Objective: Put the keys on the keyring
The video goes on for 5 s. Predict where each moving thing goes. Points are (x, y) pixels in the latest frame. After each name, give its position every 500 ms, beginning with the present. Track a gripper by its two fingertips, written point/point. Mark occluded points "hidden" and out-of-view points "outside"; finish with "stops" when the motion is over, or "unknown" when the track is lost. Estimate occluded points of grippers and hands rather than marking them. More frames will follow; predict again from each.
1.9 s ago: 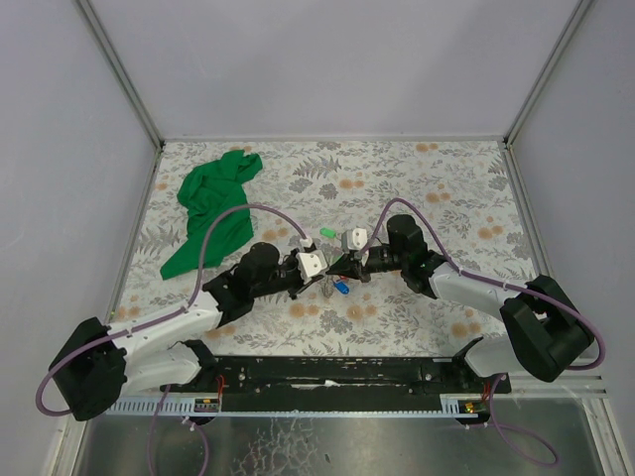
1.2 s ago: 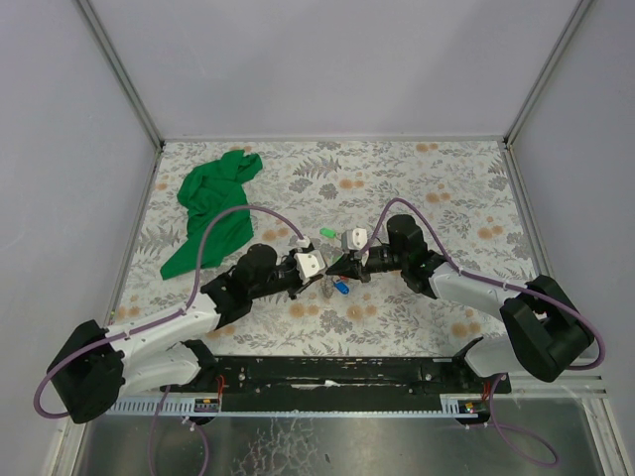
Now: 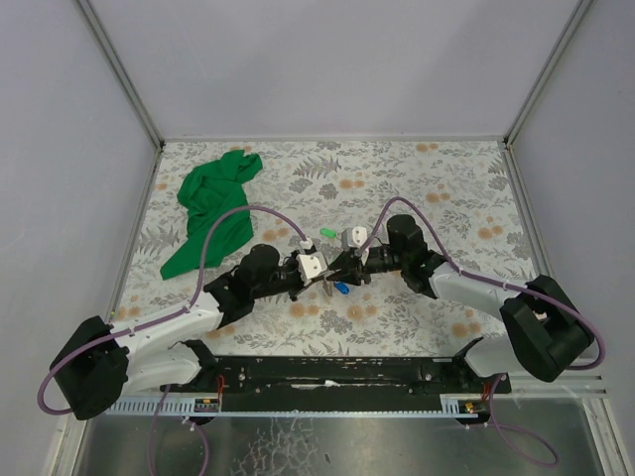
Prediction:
key with blue tag: (340, 287) (340, 287) (340, 287) (340, 287) hidden hidden hidden hidden (371, 285) hidden hidden
metal keyring: (327, 286) (323, 277) (311, 269) (304, 265) stops
robot's left gripper: (324, 276)/(324, 276) (318, 268)/(318, 268) (302, 255)/(302, 255) stops
robot's right gripper: (327, 278)/(326, 268) (337, 264)/(352, 241) (336, 271)/(354, 255) (333, 278)/(339, 273) (333, 275)/(334, 275) (343, 269)/(343, 269) (384, 261)/(384, 261) (399, 264)/(399, 264) (381, 277)/(381, 277) (404, 250)/(404, 250) (391, 277)/(391, 277)

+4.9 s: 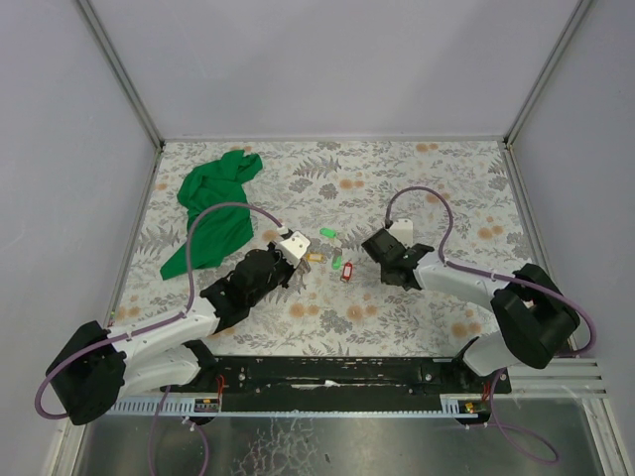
key with blue tag: hidden hidden hidden hidden (360, 285) (360, 285) (363, 286) (373, 289) stops
robot's right gripper: (395, 274)/(395, 274) (376, 285)/(380, 285) (374, 285)/(392, 283) (366, 288)/(384, 285) (348, 287)/(366, 283) (351, 287)/(371, 278) (354, 280)/(372, 273) (380, 281)/(399, 278) (376, 277)/(391, 272) (369, 285)/(374, 282) (370, 280)/(370, 280)

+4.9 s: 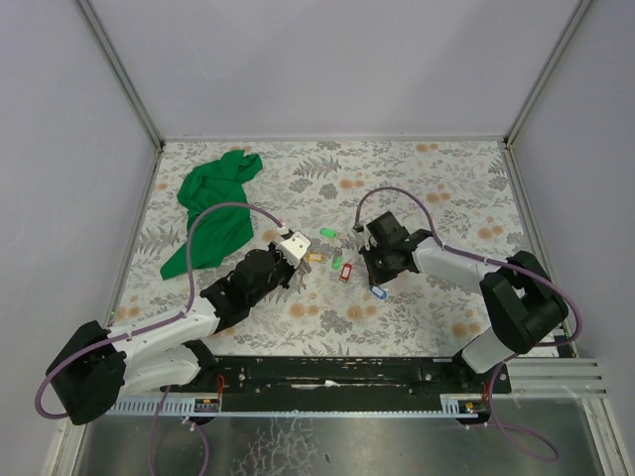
robot's right gripper: (371, 283)/(371, 283) (381, 281)/(381, 281) (377, 279)/(380, 277) (377, 277)/(384, 273) (375, 278)/(380, 276) (378, 280)/(379, 279) (376, 270)/(376, 270) (379, 279)/(379, 279) (369, 275)/(374, 272) (376, 285)/(382, 281) (373, 277)/(376, 275)

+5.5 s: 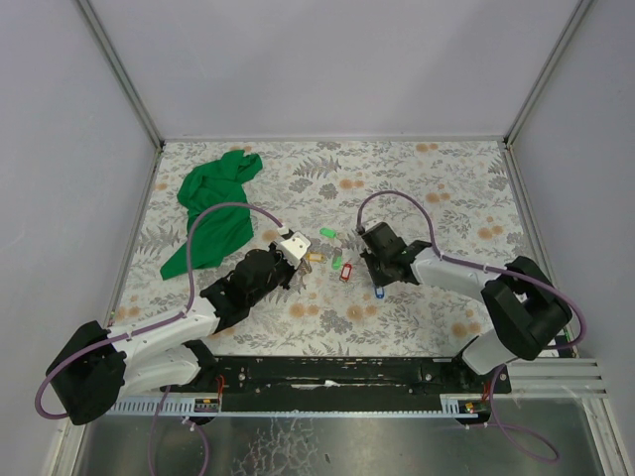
key with blue tag: (379, 290) (380, 290) (374, 284) (375, 285) (375, 285) (374, 285) (374, 285) (374, 285) (372, 285) (367, 285) (361, 273)
metal keyring: (305, 266) (305, 266) (305, 266) (305, 266) (305, 266) (306, 267) (306, 267) (306, 267) (306, 267) (306, 267) (317, 277)
robot's left gripper: (300, 257)/(300, 257) (300, 257)/(300, 257) (300, 256)/(300, 256) (300, 256)/(300, 256) (301, 257)/(301, 257) (301, 257)/(301, 257) (301, 257)/(301, 257) (301, 257)/(302, 257) (302, 257)/(302, 257) (302, 258)/(302, 258) (312, 264)/(312, 264)
robot's right gripper: (378, 279)/(378, 279) (377, 282)/(377, 282) (367, 278)/(370, 275) (365, 281)/(377, 274) (366, 283)/(375, 278) (370, 276)/(376, 272) (368, 274)/(373, 272) (368, 276)/(372, 274) (370, 277)/(371, 276) (370, 277)/(370, 277) (359, 266)/(359, 266)

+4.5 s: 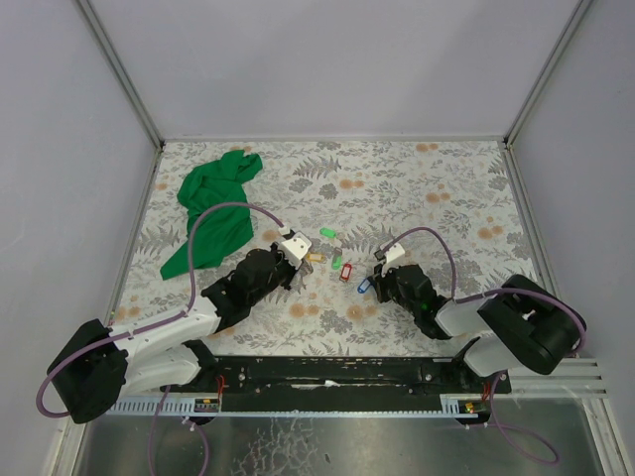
key with blue tag: (366, 285) (361, 272) (353, 277) (345, 283) (338, 289) stops
metal keyring: (306, 267) (317, 278) (322, 283) (326, 288) (330, 293) stops
robot's left gripper: (302, 258)/(302, 258) (312, 264)/(312, 264) (325, 282)/(325, 282) (326, 281)/(326, 281) (328, 285)/(328, 285) stops
robot's right gripper: (369, 277)/(369, 277) (359, 265)/(359, 265) (347, 265)/(347, 265) (342, 273)/(342, 273) (337, 285)/(337, 285) stops

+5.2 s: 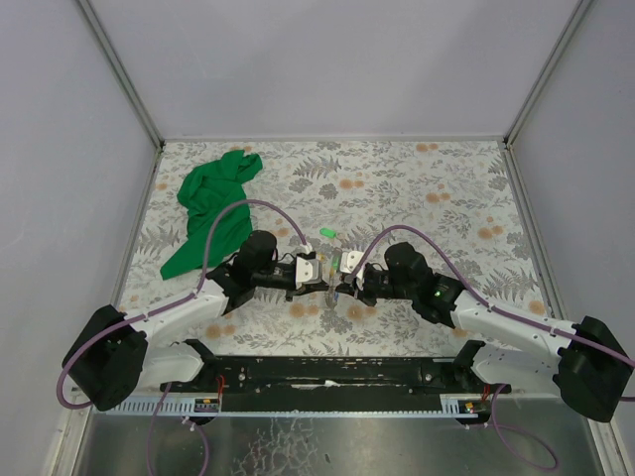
key with blue tag: (337, 292) (337, 292) (338, 292) (343, 293) (361, 300) (370, 302) (371, 294) stops
metal keyring: (331, 293) (331, 293) (331, 292) (331, 289) (329, 279) stops
robot's left gripper: (330, 288)/(330, 288) (329, 288)/(329, 288) (330, 287)/(330, 287) (328, 284)/(328, 284) (324, 271)/(324, 271) stops
robot's right gripper: (336, 288)/(336, 288) (336, 288)/(336, 288) (337, 288)/(337, 288) (339, 286)/(339, 286) (364, 296)/(364, 296) (376, 293)/(376, 293) (369, 282)/(369, 282) stops

